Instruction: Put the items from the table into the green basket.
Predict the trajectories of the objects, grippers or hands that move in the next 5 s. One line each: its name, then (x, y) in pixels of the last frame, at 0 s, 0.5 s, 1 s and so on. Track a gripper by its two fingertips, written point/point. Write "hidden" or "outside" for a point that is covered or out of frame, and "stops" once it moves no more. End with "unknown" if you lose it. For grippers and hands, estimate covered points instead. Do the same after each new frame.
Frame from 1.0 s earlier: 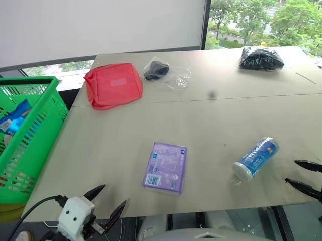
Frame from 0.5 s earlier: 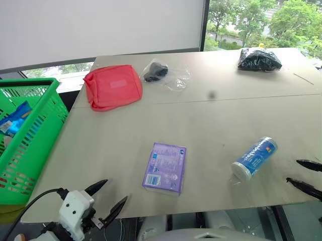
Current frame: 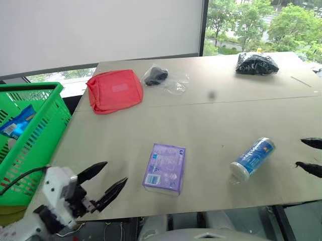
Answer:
purple soft package: (165, 169) (164, 171) (155, 162) (111, 117) hidden hidden hidden hidden hidden (1, 162) (2, 160)
blue and green cylindrical pack: (253, 159) (249, 159) (248, 160) (249, 160) (251, 162) (253, 164) (246, 159) (247, 159) (248, 158) (232, 154) (190, 121)
left gripper: (108, 162)/(128, 177) (143, 151)/(161, 157) (142, 153)/(151, 154) (96, 111)/(101, 114) (73, 103)/(87, 107) (49, 95)/(73, 100) (120, 142)/(130, 162) (139, 156)/(145, 186) (153, 165)/(156, 201) (159, 147)/(167, 175) (182, 116)/(193, 138)
right gripper: (300, 140)/(295, 163) (249, 147)/(256, 184) (247, 142)/(253, 179) (240, 121)/(242, 156) (238, 120)/(237, 152) (237, 119)/(231, 147) (257, 125)/(258, 152) (249, 134)/(259, 157) (247, 142)/(261, 159) (237, 142)/(243, 160) (200, 131)/(197, 148)

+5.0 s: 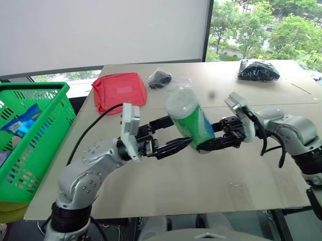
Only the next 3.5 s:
blue and green cylindrical pack: (190, 121) (174, 132) (173, 132) (165, 127) (15, 86) (15, 109) (14, 132) (12, 152)
left gripper: (182, 116)/(193, 138) (189, 114)/(198, 137) (190, 117)/(195, 131) (179, 111)/(185, 122) (11, 68)/(21, 67) (41, 91)/(55, 92) (71, 113)/(89, 117) (110, 137)/(130, 143)
right gripper: (200, 131)/(197, 148) (184, 140)/(182, 158) (183, 140)/(181, 158) (179, 134)/(181, 159) (184, 95)/(185, 125) (199, 103)/(196, 129) (214, 111)/(208, 134) (230, 125)/(219, 142)

